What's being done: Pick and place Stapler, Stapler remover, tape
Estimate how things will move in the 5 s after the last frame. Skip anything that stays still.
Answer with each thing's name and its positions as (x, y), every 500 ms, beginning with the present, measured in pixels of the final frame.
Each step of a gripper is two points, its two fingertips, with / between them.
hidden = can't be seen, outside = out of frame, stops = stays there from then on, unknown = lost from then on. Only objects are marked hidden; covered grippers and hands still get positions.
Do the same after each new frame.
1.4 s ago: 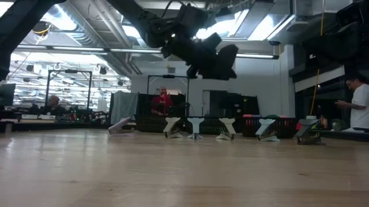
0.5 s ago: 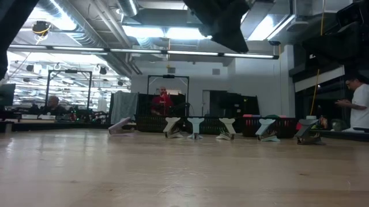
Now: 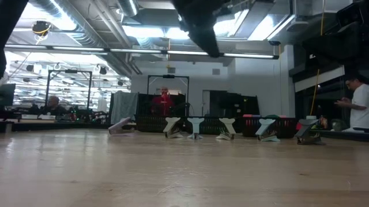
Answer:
pink staple remover: (121, 127) (121, 127) (121, 127) (121, 127) (121, 127) (121, 127) (121, 127) (144, 109) (167, 91) (187, 69) (184, 73)
robot's left gripper: (212, 56)/(215, 56) (164, 82)/(166, 85) (122, 88)/(127, 89) (110, 117)/(115, 118) (113, 123)/(119, 125) (112, 132)/(117, 135) (120, 132)/(121, 132) (131, 128)/(132, 128) (163, 100)/(164, 100) (188, 69)/(189, 68) (183, 72)/(184, 72)

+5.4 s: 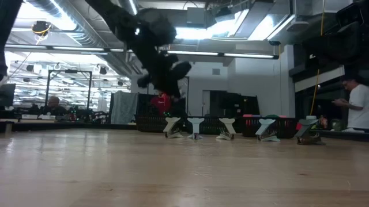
cream staple remover: (173, 128) (173, 128) (173, 128) (173, 128) (173, 128) (173, 128) (173, 128) (173, 128) (173, 128) (173, 128) (171, 113)
robot's left gripper: (177, 97)/(178, 97) (170, 120)/(172, 119) (170, 119)/(173, 118) (169, 117)/(174, 116) (183, 87)/(187, 85) (191, 80)/(195, 77) (171, 98)/(178, 96) (162, 125)/(170, 125) (163, 135)/(175, 135) (167, 131)/(171, 131) (168, 121)/(170, 121)

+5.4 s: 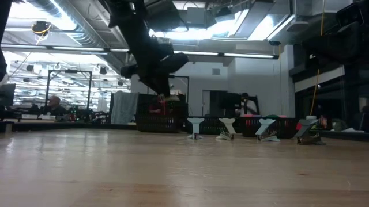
cream staple remover: (168, 94) (161, 91) (161, 100) hidden hidden hidden hidden hidden hidden hidden hidden
robot's left gripper: (164, 97)/(167, 97) (158, 93)/(160, 93) (158, 99)/(160, 99) (159, 118)/(161, 118) (156, 121)/(159, 121) (155, 115)/(162, 115) (163, 95)/(170, 93) (190, 65)/(195, 62) (196, 61)/(203, 54) (198, 112)/(209, 106) (193, 119)/(203, 114)

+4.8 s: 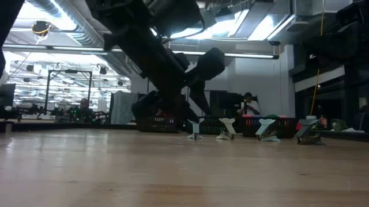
light blue staple remover: (195, 128) (196, 128) (196, 128) (201, 129) (202, 129) (181, 88) (158, 71) (153, 90) hidden hidden hidden
robot's left gripper: (199, 118)/(209, 113) (189, 119)/(199, 115) (189, 129)/(205, 123) (193, 136)/(209, 131) (199, 135)/(202, 135) (183, 96)/(185, 96) (155, 70)/(157, 70) (151, 102)/(153, 102) (148, 115)/(150, 115) stops

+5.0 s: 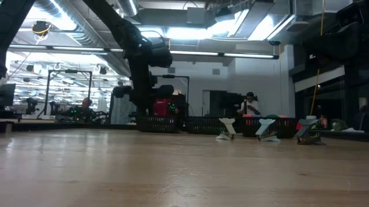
robot's left gripper: (145, 115)/(150, 115) (145, 108)/(153, 108) (158, 75)/(166, 74) (173, 47)/(179, 45) (178, 61)/(176, 58) (128, 74)/(122, 71) (95, 66)/(87, 65) (90, 51)/(84, 49) (94, 52)/(90, 50) stops

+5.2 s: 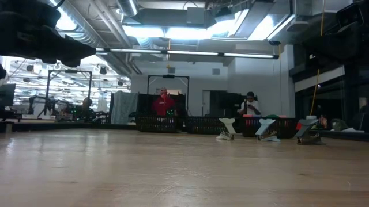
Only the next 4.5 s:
robot's right gripper: (306, 43)/(303, 45) (306, 43)/(303, 45) (306, 33)/(303, 35) (296, 37)/(294, 38) (282, 29)/(278, 33) (259, 34)/(254, 38) (250, 6)/(245, 11) (249, 1)/(240, 10) (223, 16)/(214, 25) (229, 65)/(224, 71)

